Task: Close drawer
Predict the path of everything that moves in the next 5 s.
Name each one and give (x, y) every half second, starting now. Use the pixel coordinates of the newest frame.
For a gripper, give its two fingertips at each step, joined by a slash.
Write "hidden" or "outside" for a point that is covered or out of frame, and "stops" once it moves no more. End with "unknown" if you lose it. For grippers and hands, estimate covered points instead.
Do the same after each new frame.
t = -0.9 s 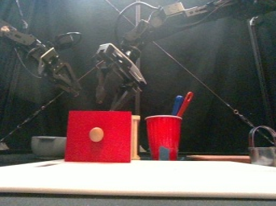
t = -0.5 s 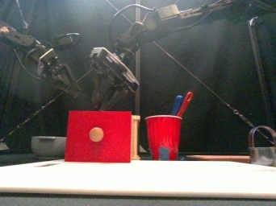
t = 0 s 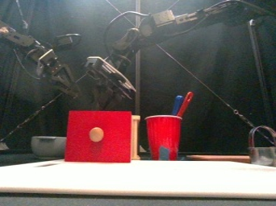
left gripper: (78, 93)/(75, 98) (78, 93)/(75, 98) (78, 94)/(74, 99) (77, 94)/(74, 100) (78, 92)/(75, 98) (82, 86)/(78, 92) (81, 86)/(78, 93) (89, 80)/(85, 88) (104, 87)/(101, 91) (117, 106)/(114, 108) (121, 123)/(118, 124)
right gripper: (96, 118)/(98, 120) (97, 125)/(99, 126) (97, 128)/(100, 129) (99, 121)/(102, 122) (108, 85)/(110, 87) (146, 72)/(149, 74) (162, 75)/(165, 77) (157, 76)/(160, 78) (145, 87)/(149, 90) (129, 98)/(134, 101) (109, 116)/(114, 120)

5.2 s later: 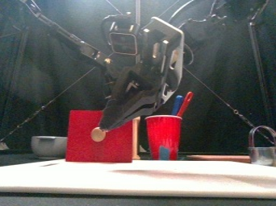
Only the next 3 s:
red drawer with wooden knob: (100, 136) (100, 136) (100, 136) (101, 137) (104, 137) (107, 138) (110, 138)
right gripper: (100, 127)/(105, 131) (90, 131)/(95, 134) (86, 137)/(90, 140) (91, 142)/(94, 145) (96, 143)/(99, 145) (101, 143)/(104, 145) (103, 145)/(106, 147)

